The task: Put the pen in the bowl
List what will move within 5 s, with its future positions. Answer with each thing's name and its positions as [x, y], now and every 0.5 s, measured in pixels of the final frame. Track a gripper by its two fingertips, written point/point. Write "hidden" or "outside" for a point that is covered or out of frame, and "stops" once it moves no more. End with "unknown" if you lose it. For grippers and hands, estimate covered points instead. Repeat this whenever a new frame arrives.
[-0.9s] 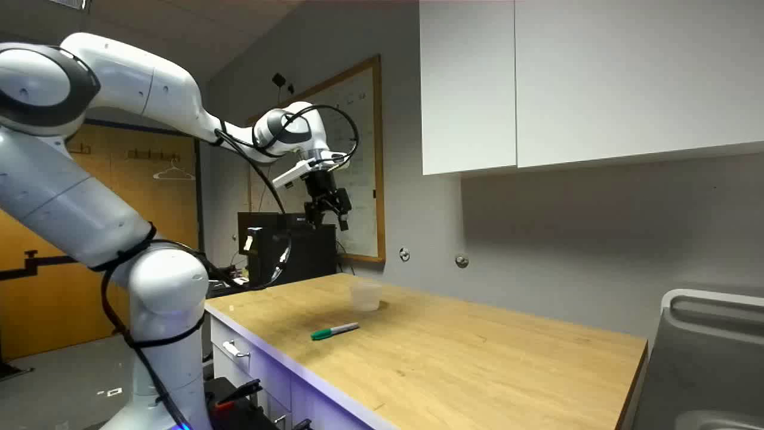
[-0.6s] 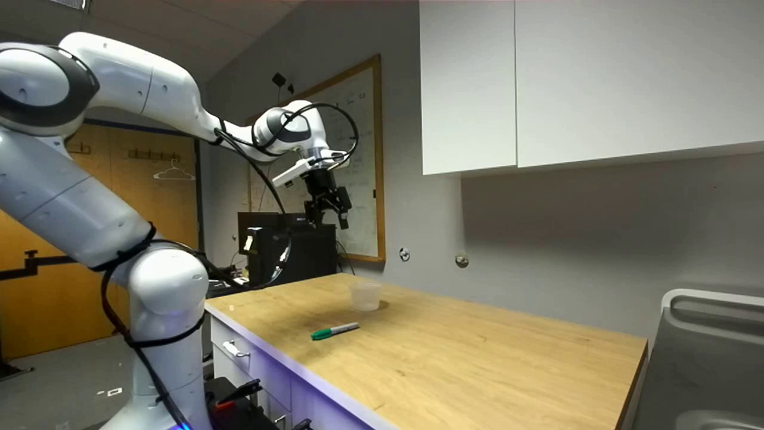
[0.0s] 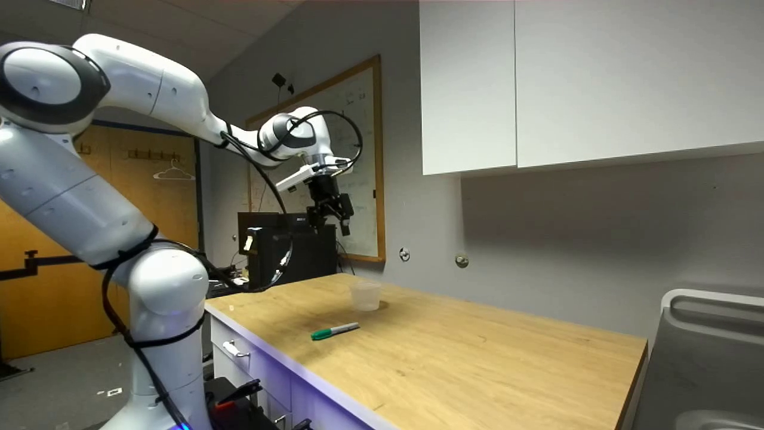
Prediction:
green-capped marker: [334, 331] [334, 331] [334, 331] [334, 331] [334, 331] [334, 331] [334, 331] [339, 322] [351, 279] [368, 247] [375, 249]
gripper: [347, 233]/[325, 240] [352, 268]/[330, 267] [341, 296]/[324, 287] [340, 313]/[324, 302] [342, 324]/[326, 312] [346, 330]/[331, 318] [346, 332]/[338, 326] [348, 323]/[345, 321] [361, 277]/[358, 276] [376, 236]/[374, 236] [383, 242]/[380, 242]

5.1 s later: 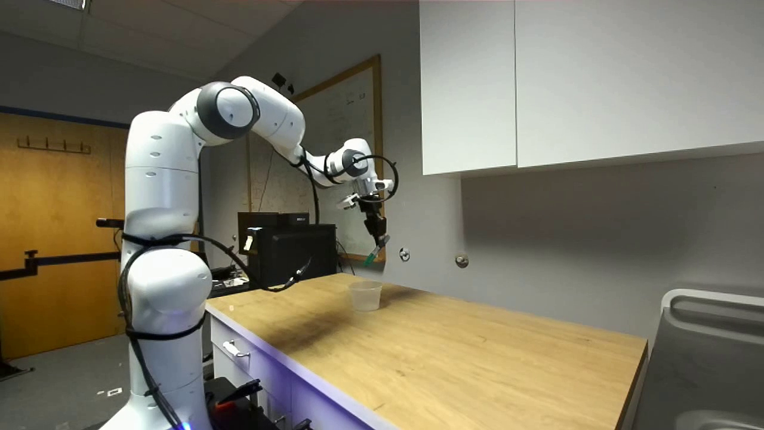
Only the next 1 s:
green-capped marker: [376, 251] [375, 270] [371, 287]
gripper: [383, 244]/[381, 244] [382, 262]/[380, 262] [384, 268]/[378, 268]

